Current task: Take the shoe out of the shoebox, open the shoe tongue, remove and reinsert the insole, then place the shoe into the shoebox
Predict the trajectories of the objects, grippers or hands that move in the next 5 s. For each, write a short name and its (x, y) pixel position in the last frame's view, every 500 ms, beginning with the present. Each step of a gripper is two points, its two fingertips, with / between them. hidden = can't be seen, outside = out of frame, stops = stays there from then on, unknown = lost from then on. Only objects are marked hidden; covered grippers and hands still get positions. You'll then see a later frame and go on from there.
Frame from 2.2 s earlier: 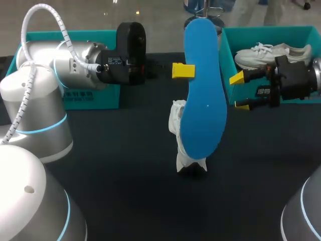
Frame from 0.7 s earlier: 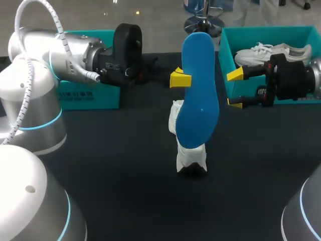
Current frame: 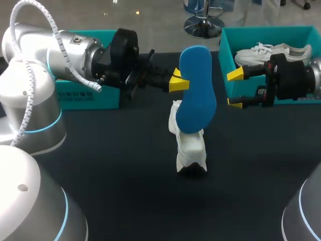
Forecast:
blue and black insole: (196, 91) (194, 93) (194, 90) (195, 86) (198, 92) (204, 94) (211, 95) (211, 94) (211, 97) (209, 100) (208, 103)
robot's left gripper: (188, 83)/(187, 84) (185, 90)/(185, 91) (185, 88)/(184, 89) (185, 87)/(184, 88) (191, 99)/(190, 99) (204, 101)/(203, 101) (206, 103)/(206, 104) (206, 103)/(205, 105) (201, 93)/(189, 108) (198, 79)/(177, 95) (199, 77)/(173, 89)
robot's right gripper: (227, 79)/(228, 101) (227, 79)/(228, 101) (227, 79)/(228, 101) (227, 79)/(228, 101) (226, 78)/(227, 99) (218, 74)/(219, 96) (217, 80)/(218, 91) (216, 86)/(216, 87) (215, 90)/(215, 91) (213, 95)/(214, 96) (213, 97)/(213, 98)

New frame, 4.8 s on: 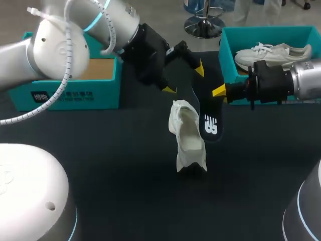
blue and black insole: (208, 101) (208, 106) (204, 105) (204, 103) (205, 102) (205, 102) (205, 101) (206, 99) (208, 96) (209, 93) (209, 91)
robot's left gripper: (201, 74)/(177, 89) (198, 75)/(169, 84) (210, 70)/(179, 76) (216, 68)/(184, 72) (218, 68)/(186, 71) (217, 70)/(185, 73) (217, 70)/(185, 73) (217, 70)/(185, 73) (216, 66)/(185, 75) (206, 66)/(180, 81) (201, 64)/(180, 83)
robot's right gripper: (213, 95)/(213, 96) (211, 99)/(212, 100) (208, 98)/(208, 99) (207, 96)/(208, 97) (209, 95)/(209, 96) (209, 94)/(209, 95) (209, 94)/(209, 95) (209, 94)/(209, 95) (213, 89)/(213, 90) (214, 82)/(214, 83) (214, 82)/(214, 84)

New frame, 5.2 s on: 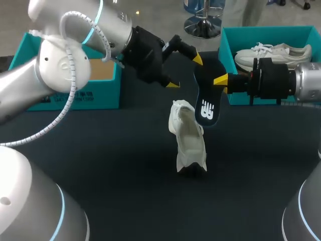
blue and black insole: (209, 90) (207, 87) (204, 85) (201, 85) (199, 85) (199, 85) (198, 88) (196, 89) stops
robot's left gripper: (200, 64)/(180, 83) (197, 59)/(182, 83) (196, 63)/(189, 82) (196, 67)/(194, 78) (198, 73)/(198, 78) (199, 75)/(198, 77) (197, 78)/(196, 80) (195, 79)/(195, 81) stops
robot's right gripper: (214, 83)/(214, 85) (211, 80)/(211, 81) (209, 78)/(209, 79) (206, 78)/(206, 79) (203, 77)/(203, 79) (205, 73)/(204, 81) (212, 68)/(214, 93) (219, 81)/(225, 102) (241, 91)/(251, 111) (249, 97)/(261, 118) (266, 106)/(277, 124)

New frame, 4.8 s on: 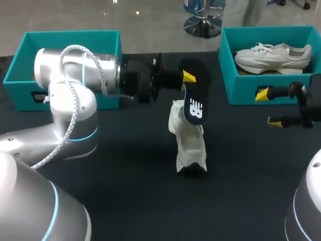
blue and black insole: (195, 91) (195, 91) (196, 91) (196, 93) (195, 97) (192, 99) (191, 100) (191, 101) (189, 113) (185, 133) (182, 139)
robot's left gripper: (194, 81)/(194, 82) (195, 81)/(194, 83) (195, 81)/(195, 83) (195, 81)/(195, 83) (195, 88)/(194, 90) (189, 93)/(189, 95) (189, 94)/(188, 96) (189, 94)/(188, 97) (188, 110)/(187, 112) (185, 127)/(184, 130) (179, 136)/(178, 139)
robot's right gripper: (256, 99)/(267, 119) (268, 108)/(281, 126) (275, 107)/(287, 125) stops

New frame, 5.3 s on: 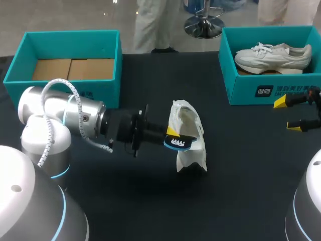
blue and black insole: (180, 142) (182, 143) (185, 141) (188, 140) (191, 140) (194, 141) stops
robot's left gripper: (179, 137)/(178, 139) (180, 138)/(180, 140) (185, 139)/(184, 141) (188, 136)/(187, 138) (188, 137)/(188, 139) (191, 137)/(191, 139) (194, 138)/(194, 140) (194, 138)/(194, 140) (192, 138)/(192, 140) (193, 137)/(193, 139) (192, 138)/(192, 142)

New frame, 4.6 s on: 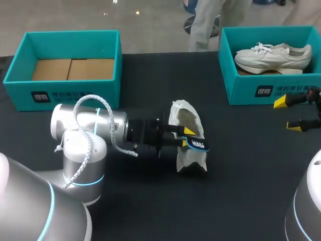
blue and black insole: (195, 142) (194, 141) (193, 140) (193, 140) (193, 139) (193, 136) (193, 135) (192, 132) stops
robot's left gripper: (194, 136)/(193, 141) (191, 141)/(191, 143) (190, 138)/(189, 140) (191, 136)/(190, 138) (188, 141)/(187, 142) (190, 139)/(190, 140) (192, 133)/(191, 143) (188, 142)/(187, 143) (190, 138)/(190, 140) stops

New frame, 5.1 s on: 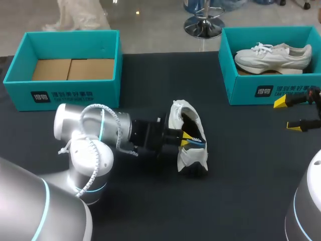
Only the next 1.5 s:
robot's left gripper: (191, 139)/(191, 141) (191, 132)/(189, 145) (187, 144)/(187, 144) (188, 142)/(188, 143)

